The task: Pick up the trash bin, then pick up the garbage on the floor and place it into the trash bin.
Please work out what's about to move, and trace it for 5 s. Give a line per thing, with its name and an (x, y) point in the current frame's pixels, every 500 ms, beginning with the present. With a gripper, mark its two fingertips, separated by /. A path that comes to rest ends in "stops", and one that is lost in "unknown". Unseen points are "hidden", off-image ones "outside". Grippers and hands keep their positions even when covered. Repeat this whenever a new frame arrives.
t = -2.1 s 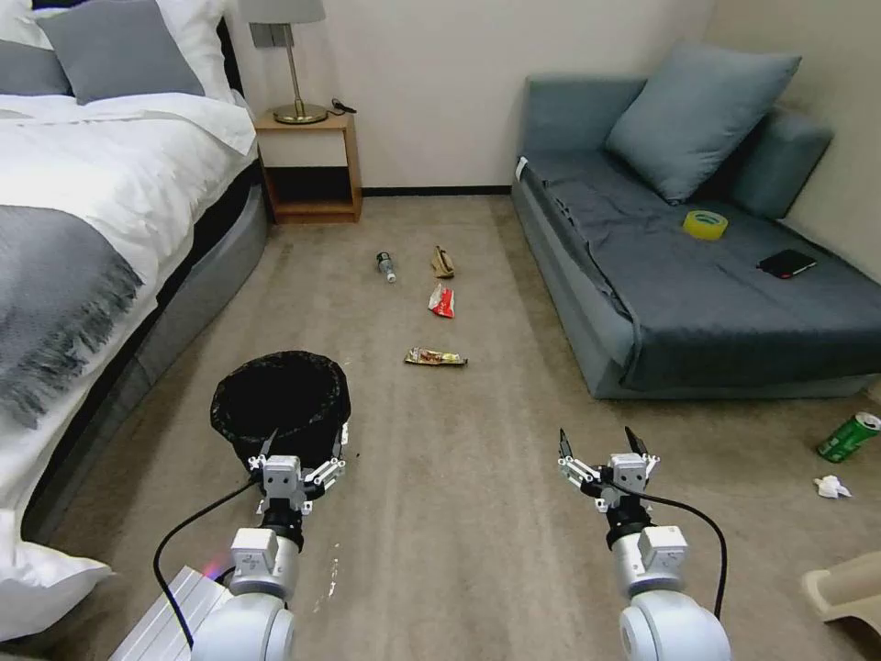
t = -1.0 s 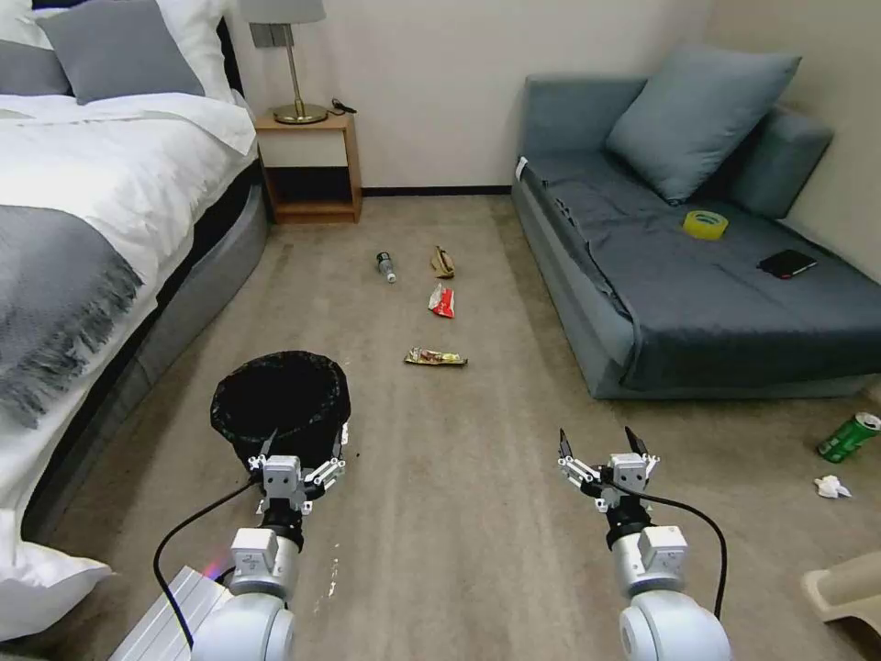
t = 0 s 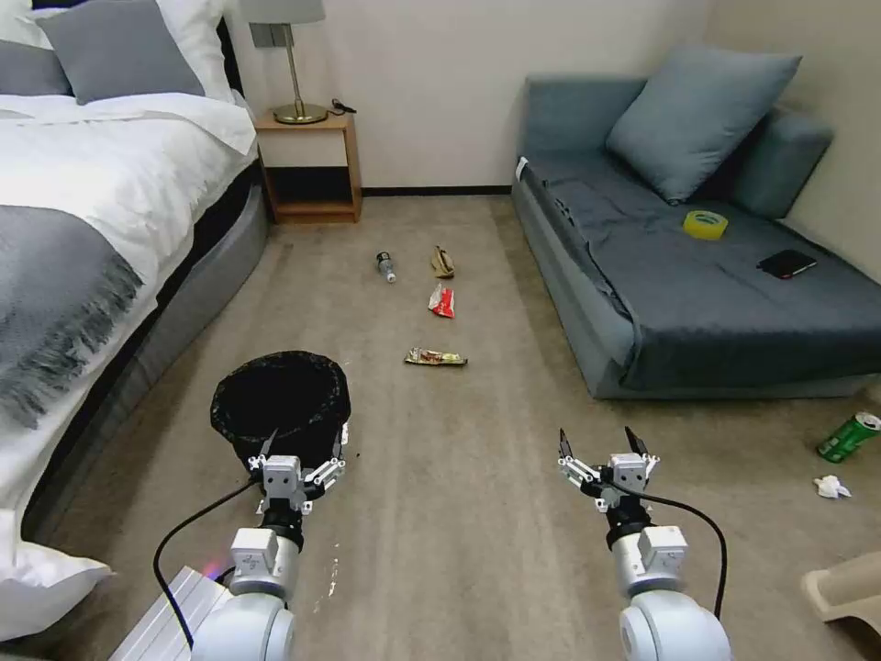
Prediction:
robot's left gripper: (277, 436)/(339, 439) (217, 416)/(289, 412) (176, 404)/(254, 399) (147, 410)/(227, 403) (121, 422)/(198, 409) (119, 421)/(189, 403) (133, 420)/(196, 400) (150, 424)/(207, 401) (178, 417)/(229, 395) (194, 424)/(242, 401) (201, 431)/(244, 407)
robot's right gripper: (626, 432)/(563, 434) (622, 383)/(547, 378) (641, 377)/(565, 367) (648, 376)/(572, 365) (645, 377)/(570, 365) (641, 377)/(566, 366) (642, 379)/(567, 368) (633, 375)/(558, 365) stops

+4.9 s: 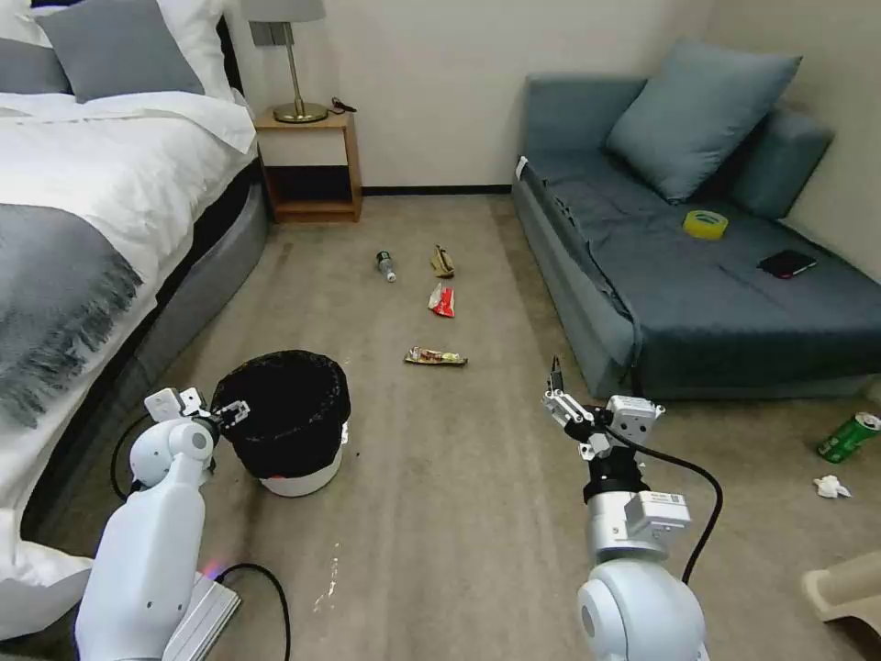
trash bin with black liner: (281, 420) (284, 421) (282, 421) (275, 415) (265, 410) (241, 424) (225, 431) (220, 428) (215, 425) stops
gold snack wrapper: (435, 358) (437, 359) (437, 359) (436, 358) (435, 358) (436, 358) (436, 368) (436, 393) (435, 418) (436, 448) (435, 482)
red and white wrapper: (442, 300) (444, 301) (444, 301) (443, 300) (442, 300) (443, 300) (443, 308) (444, 326) (444, 344) (447, 366) (445, 390)
robot's left gripper: (199, 432)/(244, 407) (223, 429)/(246, 414) (228, 431)/(229, 430) (219, 427)/(220, 426) (204, 412)/(205, 412) (161, 423)/(163, 422) (152, 435)/(153, 434) (149, 431)/(150, 430) (138, 430)/(140, 429) stops
robot's right gripper: (631, 373)/(557, 364) (646, 376)/(571, 364) (642, 377)/(568, 366) (639, 374)/(567, 362) (639, 368)/(568, 355) (642, 349)/(571, 337) (627, 344)/(558, 336) (626, 344)/(557, 337) (625, 345)/(555, 339) (623, 346)/(554, 340) (613, 349)/(544, 344)

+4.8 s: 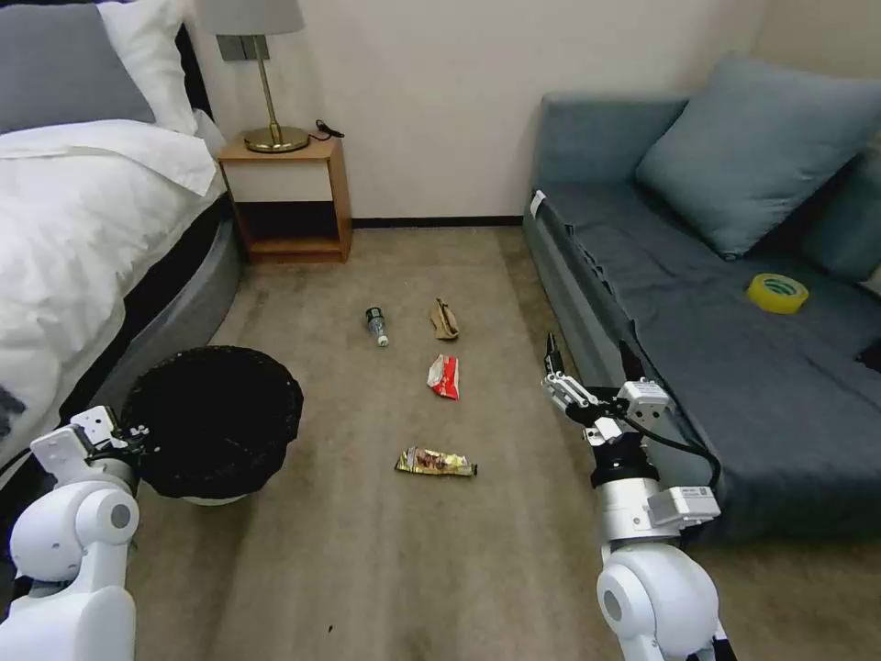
trash bin with black liner: (212, 424) (205, 427) (203, 428) (202, 432) (200, 442) (199, 452) (200, 451) (202, 447) stops
gold snack wrapper: (434, 463) (436, 511) (436, 534) (435, 548) (435, 548) (435, 548) (435, 548) (435, 548) (435, 548) (435, 541) (433, 519)
red and white wrapper: (445, 377) (446, 409) (446, 424) (446, 434) stops
robot's left gripper: (135, 429)/(136, 428) (129, 431)/(131, 430) (127, 431)/(128, 430) (126, 435)/(128, 435) (125, 449)/(127, 448) (123, 458)/(124, 457) (125, 458)/(127, 457) (128, 454)/(129, 453) stops
robot's right gripper: (618, 347)/(549, 342) (607, 350)/(540, 345) (588, 342)/(521, 344) (488, 374)/(439, 408) (456, 483)/(443, 535) (461, 529)/(452, 583) (463, 525)/(454, 578) (466, 524)/(457, 576) (466, 528)/(459, 565) (462, 541)/(460, 552) (456, 540)/(456, 540)

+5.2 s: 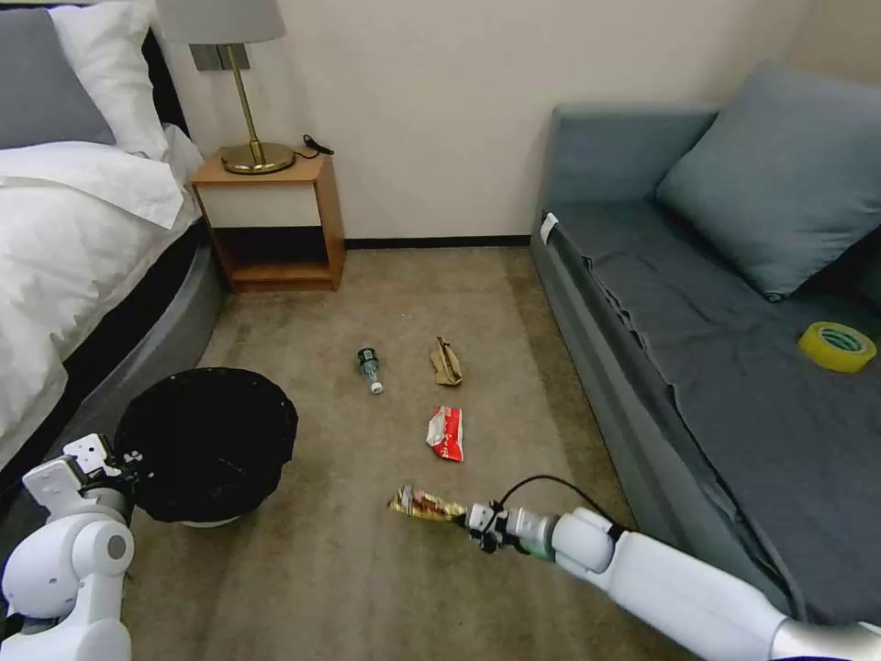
trash bin with black liner: (207, 446) (230, 454) (255, 451) (258, 449) (249, 447) (233, 446) (218, 445) (204, 443) (191, 442) (177, 441) (171, 444)
gold snack wrapper: (431, 507) (360, 401) (247, 400) (263, 439) (262, 457) (250, 460) (239, 458) (229, 456) (216, 454) (203, 452) (197, 455)
red and white wrapper: (446, 434) (446, 434) (446, 434) (446, 434) (446, 434) (446, 434) (446, 436) (446, 438) (447, 470) (447, 502) (448, 520)
robot's left gripper: (131, 453)/(133, 452) (161, 460)/(163, 459) (186, 457)/(187, 456) (186, 452)/(188, 452) (181, 455)/(183, 455) (156, 455)/(157, 454) (137, 457)/(139, 456) (125, 458)/(127, 457) (102, 456)/(104, 455) (92, 458)/(94, 457) (90, 461)/(92, 460)
robot's right gripper: (456, 520)/(456, 521) (388, 412)/(388, 412) (263, 441)/(263, 441) (282, 438)/(272, 451) (305, 373)/(272, 409) (522, 277)/(458, 296) (615, 361)/(539, 360) (590, 370)/(516, 372) (576, 370)/(505, 374) (558, 374)/(490, 379) (512, 386)/(452, 394)

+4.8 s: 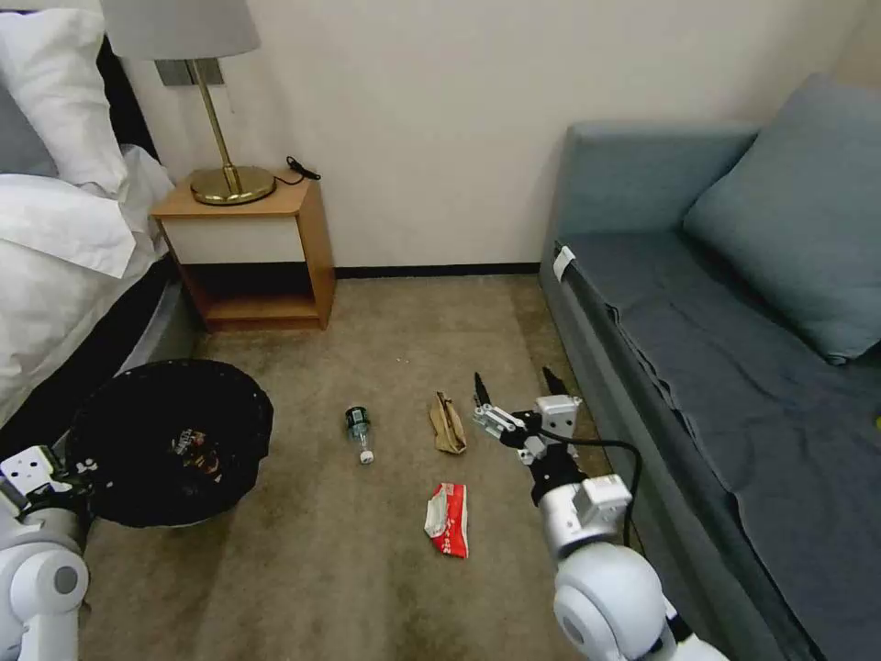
trash bin with black liner: (169, 442) (173, 448) (176, 449) (177, 450) (176, 450) (176, 452) (180, 454) (224, 460) (251, 454) stops
gold snack wrapper: (195, 453) (200, 459) (201, 460) (201, 461) (200, 461) (199, 463) (204, 464) (242, 471) (268, 465) (265, 468) (262, 471)
red and white wrapper: (447, 519) (449, 522) (449, 522) (449, 522) (449, 522) (446, 518) (446, 492) (368, 397) (267, 435) (266, 462) (264, 489)
robot's left gripper: (88, 459)/(89, 458) (93, 464)/(94, 463) (97, 465)/(98, 464) (97, 465)/(99, 464) (95, 465)/(96, 465) (94, 467)/(96, 467) (99, 469)/(101, 468) (151, 471)/(152, 471) (178, 465)/(180, 464) (187, 463)/(189, 462) (172, 464)/(173, 463)
robot's right gripper: (545, 373)/(479, 379) (474, 447)/(422, 456) (456, 499)/(408, 512) (461, 508)/(417, 522) (460, 503)/(434, 513) (445, 513)/(442, 514) (441, 489)/(440, 489) (359, 391)/(359, 391) (265, 424)/(264, 424) (279, 439)/(265, 444) (334, 345)/(285, 359)

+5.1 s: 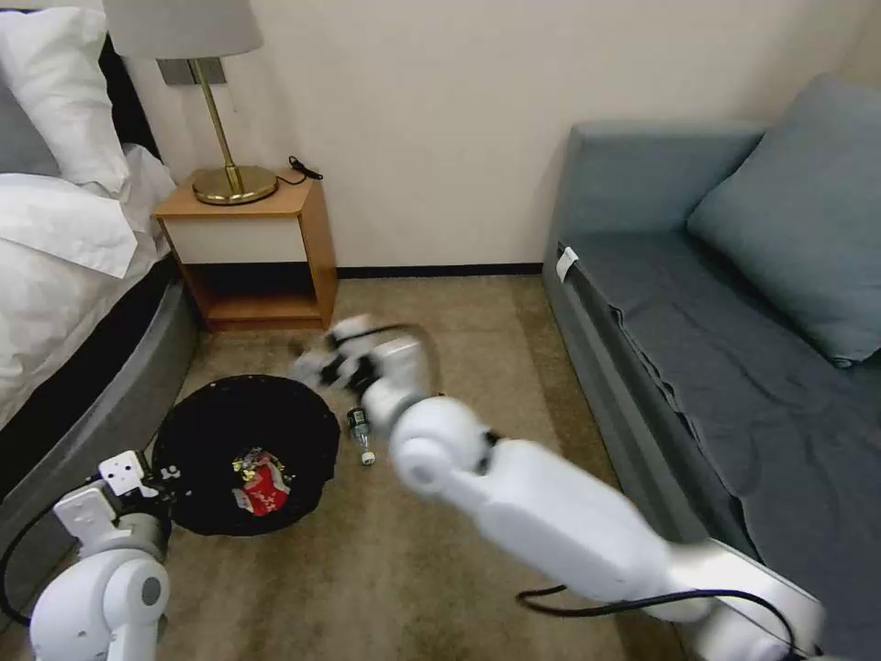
trash bin with black liner: (245, 454) (191, 454) (178, 454) (178, 454) (177, 453) (175, 453) (174, 453) (178, 453) stops
gold snack wrapper: (259, 471) (213, 468) (201, 468) (200, 467) (199, 466) (197, 465) (196, 465) (200, 465) stops
red and white wrapper: (262, 489) (213, 487) (201, 486) (201, 485) (201, 485) (198, 485) (198, 485) (202, 485) stops
robot's left gripper: (165, 464)/(166, 463) (111, 467)/(113, 467) (96, 470)/(97, 469) (96, 470)/(98, 469) (94, 469)/(96, 468) (89, 469)/(91, 468) (91, 469)/(93, 468) (96, 468)/(98, 467) stops
robot's right gripper: (361, 315)/(308, 330) (582, 294)/(510, 304) (575, 356)/(503, 363) (565, 360)/(495, 368) (560, 358)/(490, 367) (554, 357)/(485, 367) (553, 356)/(484, 367) (515, 350)/(457, 363) (465, 391)/(417, 405) (453, 441)/(412, 461) (464, 461)/(427, 485)

